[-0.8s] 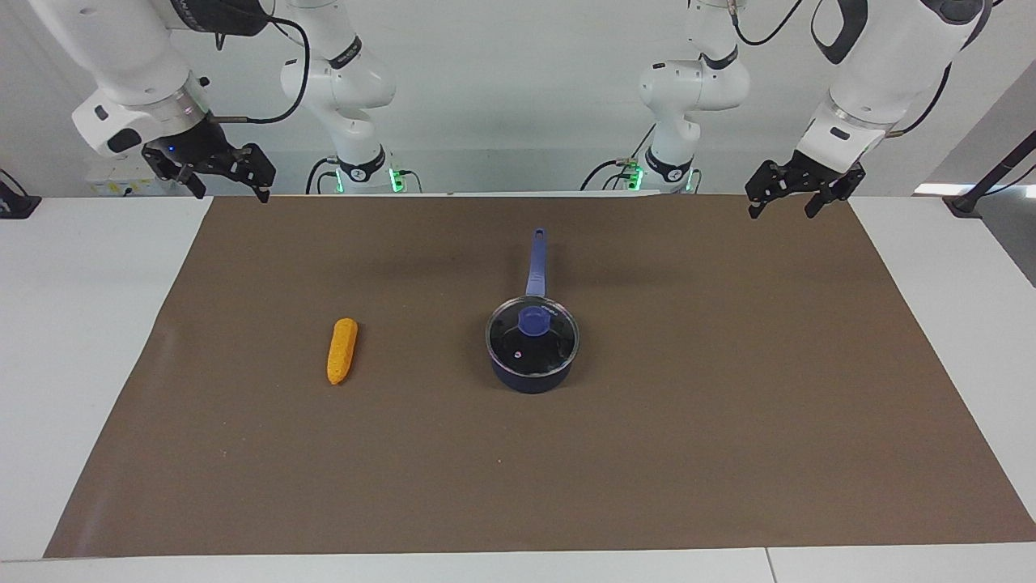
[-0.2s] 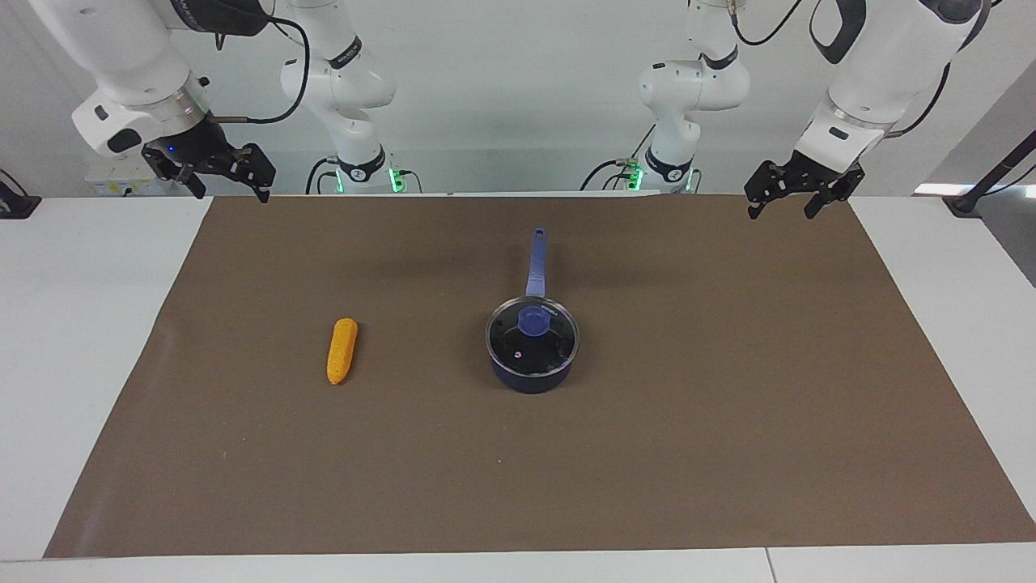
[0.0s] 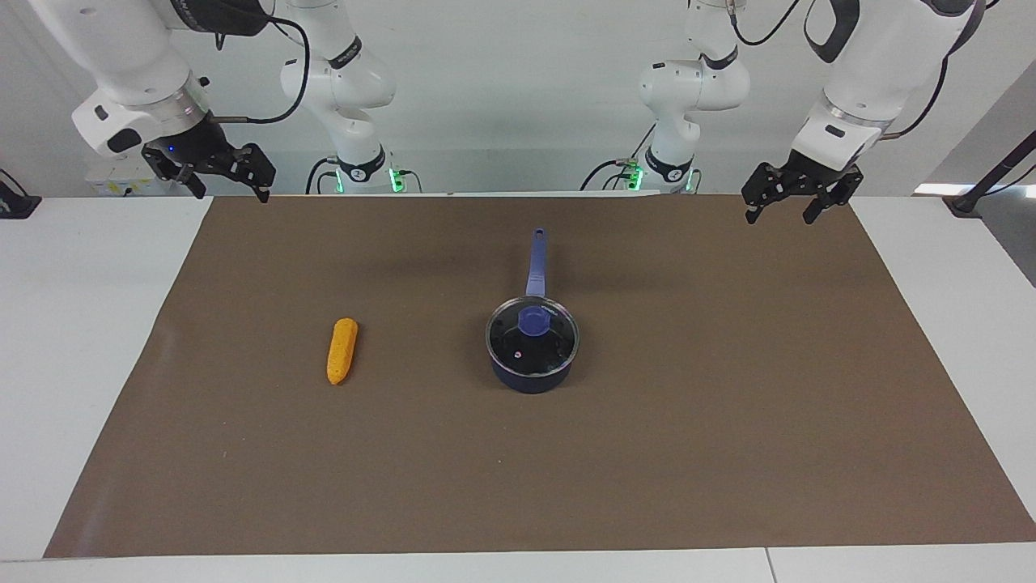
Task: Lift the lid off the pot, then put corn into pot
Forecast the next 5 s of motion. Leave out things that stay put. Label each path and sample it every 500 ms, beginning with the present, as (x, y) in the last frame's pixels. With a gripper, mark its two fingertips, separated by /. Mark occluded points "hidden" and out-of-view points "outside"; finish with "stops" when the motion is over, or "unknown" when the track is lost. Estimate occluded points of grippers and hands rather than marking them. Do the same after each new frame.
yellow corn cob: (342, 350) (342, 350) (342, 350) (342, 350) (342, 350) (342, 349) (342, 344) (342, 339) (346, 321) (401, 313) (481, 315)
glass lid with blue knob: (533, 335) (533, 335) (533, 335) (533, 335) (533, 335) (533, 335) (533, 335) (533, 335) (535, 333) (606, 328) (710, 326)
robot's left gripper: (751, 220)/(805, 219) (639, 247)/(693, 252) (537, 299)/(587, 300) (511, 313)/(559, 310) (508, 321)/(556, 318) (507, 326)/(555, 323) (513, 328)/(551, 325) (517, 329)/(549, 327) (520, 325)/(552, 322) (566, 302)/(600, 298) (713, 318)/(749, 319)
robot's right gripper: (203, 194)/(263, 198) (200, 216)/(260, 219) (259, 299)/(312, 298) (306, 332)/(351, 330) (312, 341)/(355, 340) (335, 349)/(358, 349) (330, 341)/(351, 340) (334, 315)/(355, 314) (339, 304)/(361, 302) (385, 301)/(407, 300) (486, 305)/(507, 305)

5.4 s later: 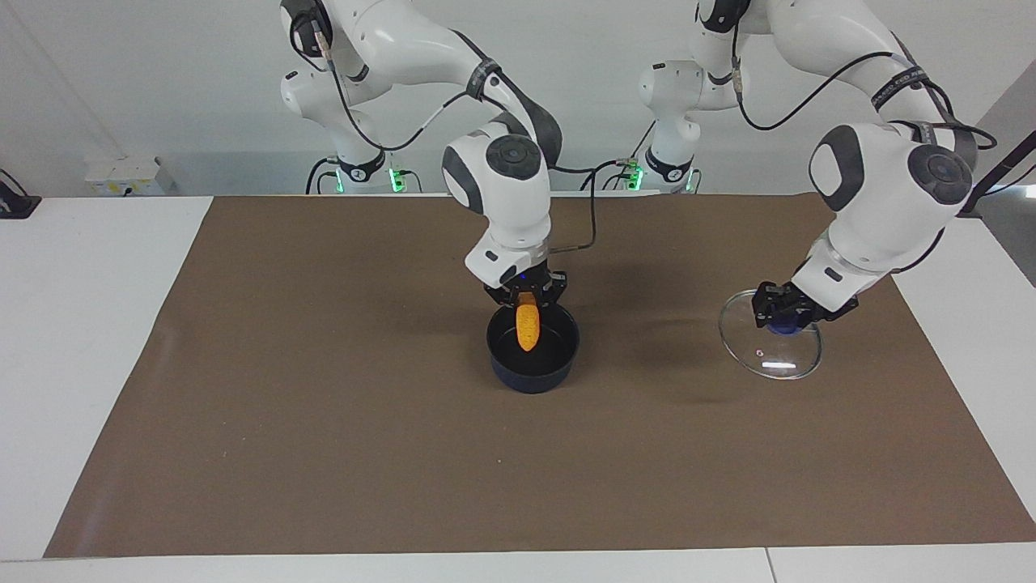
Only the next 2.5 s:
yellow corn cob: (528, 322) (527, 345) (529, 348) (539, 346) stops
glass lid with blue knob: (771, 334) (762, 353) (753, 353) stops
robot's left gripper: (774, 332)/(807, 335) (751, 343)/(782, 346) (744, 342)/(781, 346) (766, 313)/(816, 319) (785, 240)/(838, 242) (775, 234)/(828, 233)
robot's right gripper: (523, 328)/(543, 328) (519, 339)/(538, 339) (499, 340)/(542, 341) (393, 294)/(449, 298) (296, 237)/(354, 242) (213, 205)/(273, 209)

